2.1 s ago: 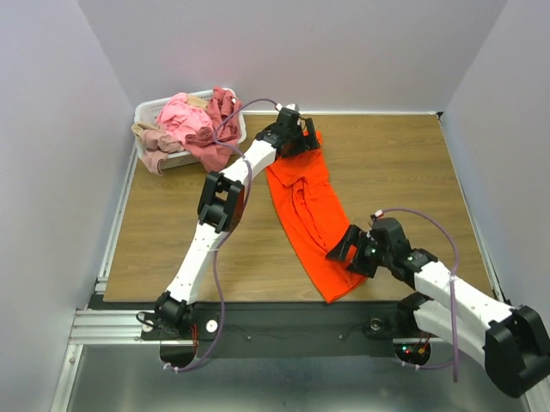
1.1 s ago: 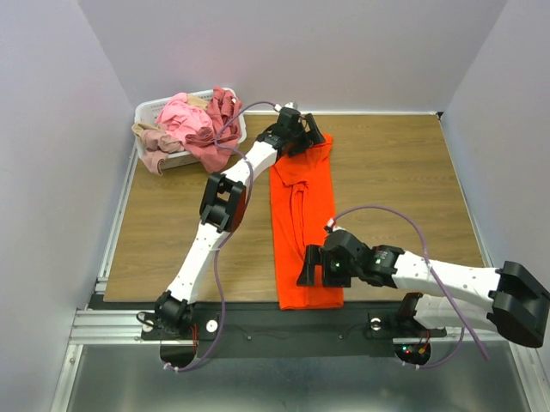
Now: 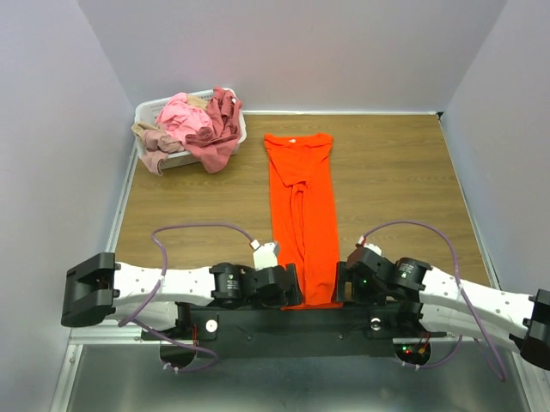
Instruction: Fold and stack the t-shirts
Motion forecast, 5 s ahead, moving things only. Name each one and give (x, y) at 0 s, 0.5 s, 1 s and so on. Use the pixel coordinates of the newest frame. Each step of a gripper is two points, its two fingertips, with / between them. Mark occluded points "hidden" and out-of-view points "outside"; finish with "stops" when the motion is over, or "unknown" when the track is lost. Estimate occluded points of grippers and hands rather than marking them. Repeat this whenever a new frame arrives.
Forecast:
orange t-shirt: (304, 221) (304, 221) (304, 221) (303, 215) (301, 205) (301, 192) (301, 187) stops
left gripper: (300, 303)/(283, 306) (297, 306)/(285, 309) (292, 307)/(288, 309) (292, 290)/(289, 293) (293, 259)/(290, 262) (290, 216)/(287, 220) (289, 196)/(286, 200) (288, 186)/(284, 190) (289, 185)/(285, 188) (291, 198)/(276, 205) (282, 222)/(266, 229)
right gripper: (336, 300)/(355, 302) (330, 299)/(346, 303) (337, 303)/(342, 305) (332, 288)/(335, 291) (322, 261)/(325, 264) (320, 223)/(323, 226) (320, 197)/(323, 200) (319, 188)/(322, 191) (317, 187)/(321, 190) (310, 190)/(328, 196) (312, 205)/(332, 210)

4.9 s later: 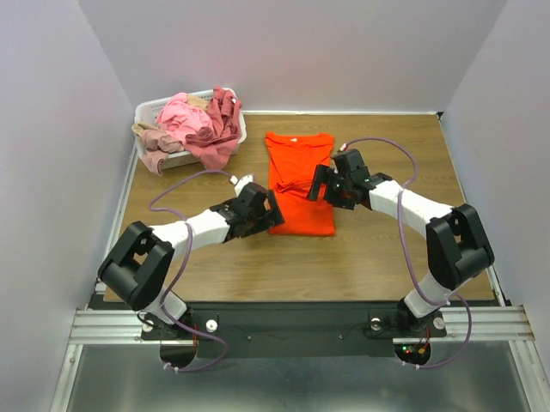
orange t-shirt: (301, 184) (301, 184) (300, 185) (298, 192) (292, 212) (292, 208) (292, 200) (290, 198) (288, 196) (287, 193) (286, 191)
left gripper: (282, 221)/(265, 229) (282, 223)/(271, 230) (278, 227)/(274, 230) (279, 235)/(276, 238) (285, 256)/(282, 260) (281, 241)/(278, 244) (269, 204)/(266, 208) (262, 185)/(259, 188) (261, 177)/(257, 182) (262, 166)/(249, 176) (255, 187)/(238, 199)
right gripper: (309, 198)/(329, 203) (325, 232)/(344, 236) (327, 232)/(341, 236) (330, 238)/(334, 240) (336, 240)/(339, 243) (332, 215)/(336, 219) (323, 186)/(327, 189) (316, 169)/(319, 172) (312, 166)/(319, 170) (308, 162)/(326, 168) (310, 173)/(331, 178)

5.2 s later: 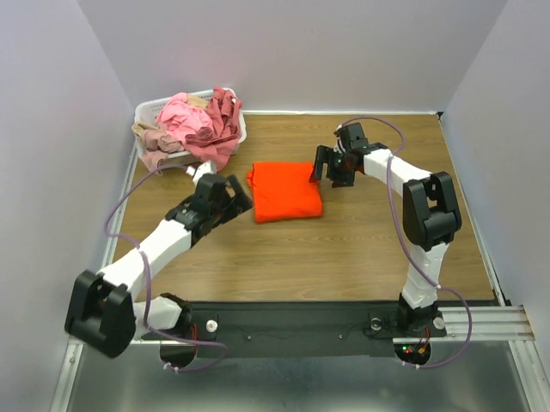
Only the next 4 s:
orange t-shirt: (286, 191) (286, 191) (298, 186) (355, 160) (394, 141) (402, 136) stops
left gripper: (250, 204)/(232, 215) (235, 225)/(217, 239) (233, 230)/(215, 244) (235, 225)/(216, 238) (234, 217)/(215, 230) (231, 213)/(213, 226) (230, 214)/(212, 226) (228, 219)/(210, 234) (228, 223)/(209, 239)
right gripper: (312, 181)/(333, 186) (310, 188)/(321, 190) (322, 182)/(327, 184) (374, 152)/(378, 154) (409, 133)/(413, 135) (411, 130)/(419, 131) (408, 130)/(424, 134) (392, 183)/(410, 191) (381, 217)/(400, 227)

